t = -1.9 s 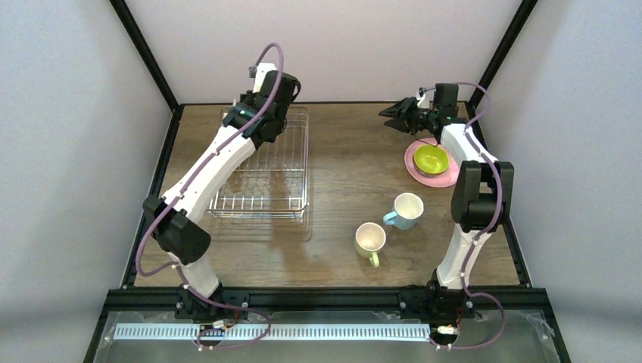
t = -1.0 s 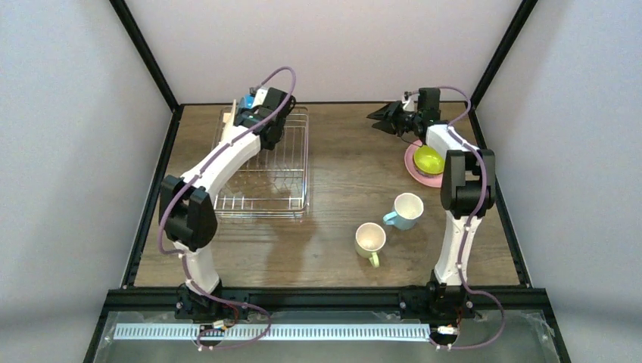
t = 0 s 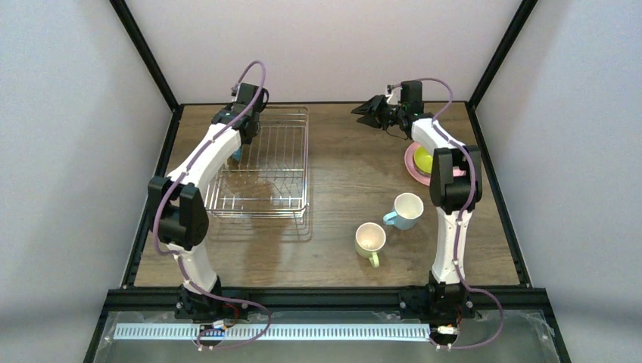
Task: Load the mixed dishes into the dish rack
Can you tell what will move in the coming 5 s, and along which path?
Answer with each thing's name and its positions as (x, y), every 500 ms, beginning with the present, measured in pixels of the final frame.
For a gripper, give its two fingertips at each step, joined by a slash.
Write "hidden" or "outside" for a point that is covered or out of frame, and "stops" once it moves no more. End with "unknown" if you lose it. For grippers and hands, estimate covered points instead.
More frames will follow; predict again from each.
wire dish rack: (264, 171) (263, 171) (262, 171) (261, 170) (260, 169) (257, 168) (254, 167) (250, 169) (246, 172) stops
blue dotted plate: (238, 132) (240, 134) (239, 133) (238, 132) (237, 131) (237, 130) (237, 129) (233, 135) (228, 139) stops
cream plate: (228, 133) (228, 133) (227, 133) (226, 133) (226, 132) (224, 131) (222, 130) (218, 133) (213, 137) stops
left gripper: (237, 122)/(243, 123) (238, 124)/(244, 125) (237, 124)/(243, 125) (236, 124)/(242, 125) (235, 124)/(241, 125) (236, 125)/(242, 126) (238, 127)/(244, 128) (235, 130)/(241, 131) (230, 132)/(236, 133) stops
right gripper: (351, 111)/(356, 120) (351, 117)/(356, 126) (348, 117)/(353, 125) (346, 116)/(351, 124) (343, 116)/(348, 124) (343, 123)/(348, 131) (342, 129)/(347, 137) (343, 131)/(347, 140) (343, 129)/(348, 137) (343, 128)/(349, 136) (343, 123)/(349, 132)

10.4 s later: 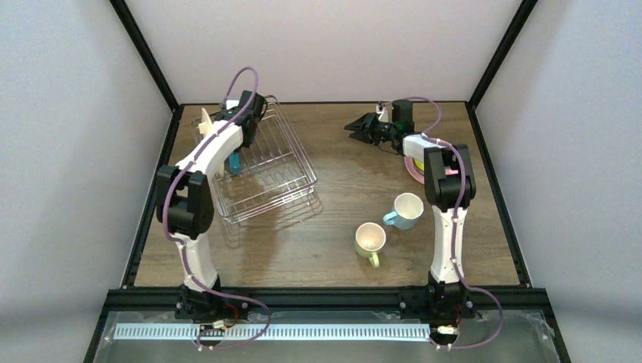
left gripper: (226, 134)/(232, 133) (226, 134)/(232, 133) (227, 133)/(233, 132) (227, 132)/(233, 131) (227, 134)/(233, 132) (228, 134)/(234, 132) (228, 134)/(234, 132) (227, 133)/(233, 131) (225, 132)/(233, 129) (230, 138)/(241, 135) (243, 147)/(254, 145)
right gripper: (344, 127)/(349, 136) (344, 129)/(349, 137) (345, 129)/(350, 138) (346, 128)/(351, 137) (346, 129)/(351, 137) (346, 129)/(351, 137) (341, 126)/(346, 134) (323, 136)/(329, 142) (313, 147)/(319, 154) (309, 157)/(316, 164) (304, 169)/(313, 175)

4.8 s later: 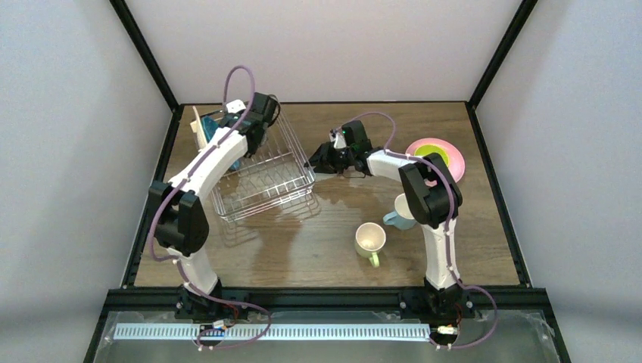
wire dish rack: (253, 168) (250, 170) (250, 170) (250, 169) (250, 168) (250, 167) (256, 164) (268, 157) (281, 155) (297, 163) (307, 168)
blue dotted plate: (220, 143) (216, 141) (215, 140) (216, 139) (217, 139) (218, 139) (225, 136) (242, 128) (255, 126) (266, 132) (273, 136)
cream plate: (203, 138) (201, 137) (201, 136) (201, 136) (201, 135) (202, 135) (210, 132) (228, 123) (241, 121) (253, 128) (260, 133)
left gripper: (239, 144)/(250, 142) (250, 150)/(261, 150) (264, 140)/(275, 140) (275, 134)/(286, 134) (282, 134)/(294, 134) (286, 134)/(297, 134) (292, 135)/(303, 135) (306, 135)/(316, 135) (320, 135)/(329, 135) (333, 139)/(342, 138) (341, 142)/(349, 141)
right gripper: (305, 165)/(313, 171) (303, 175)/(312, 181) (306, 177)/(318, 181) (320, 160)/(332, 164) (344, 141)/(356, 145) (365, 131)/(377, 136) (388, 129)/(399, 135) (417, 136)/(427, 142) (427, 149)/(436, 156) (429, 159)/(439, 166) (430, 164)/(439, 171)

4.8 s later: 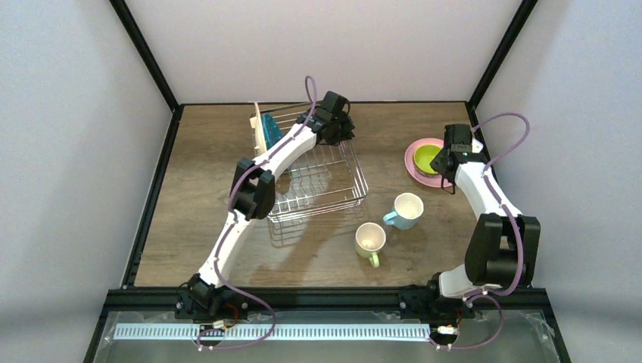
lime green bowl: (430, 160) (430, 160) (428, 161) (426, 161) (423, 161) (423, 161) (427, 147) (441, 152) (450, 165) (453, 170) (453, 171)
left gripper: (341, 141)/(349, 140) (342, 143)/(350, 142) (345, 147)/(353, 146) (347, 150)/(355, 149) (350, 153)/(358, 152) (348, 154)/(357, 153) (346, 155)/(356, 154) (349, 159)/(360, 157) (356, 164)/(367, 163) (354, 166)/(366, 165) (350, 166)/(364, 165)
right gripper: (430, 164)/(439, 171) (428, 163)/(437, 171) (428, 163)/(436, 171) (427, 163)/(435, 171) (426, 162)/(433, 171) (426, 162)/(432, 169) (432, 149)/(437, 156) (444, 154)/(449, 161) (453, 167)/(458, 174) (456, 172)/(461, 180) (456, 172)/(461, 180)

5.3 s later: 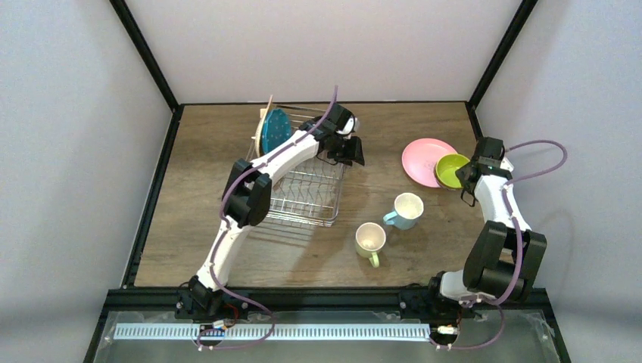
wire dish rack: (296, 171) (296, 171) (295, 171) (293, 171) (289, 171) (286, 171) stops
blue dotted plate: (277, 134) (277, 134) (276, 134) (273, 134) (270, 134) (266, 133) stops
cream plate: (264, 130) (264, 130) (264, 130) (261, 130) (258, 129) (254, 128) stops
lime green bowl: (452, 171) (452, 172) (452, 172) (452, 173) (452, 175) (450, 180) (449, 182) (452, 181) (448, 187) (443, 195) (441, 196)
left gripper: (351, 166)/(364, 165) (351, 166)/(364, 165) (351, 166)/(364, 165) (349, 165)/(362, 163) (347, 164)/(359, 160) (344, 162)/(355, 158) (343, 164)/(353, 159) stops
right gripper: (455, 172)/(460, 180) (455, 173)/(460, 180) (454, 174)/(459, 181) (454, 175)/(459, 182) (454, 177)/(459, 184) (452, 181)/(457, 189) (451, 184)/(456, 191) (454, 185)/(459, 192) (452, 187)/(458, 195) (450, 190)/(456, 199) (451, 185)/(457, 196)

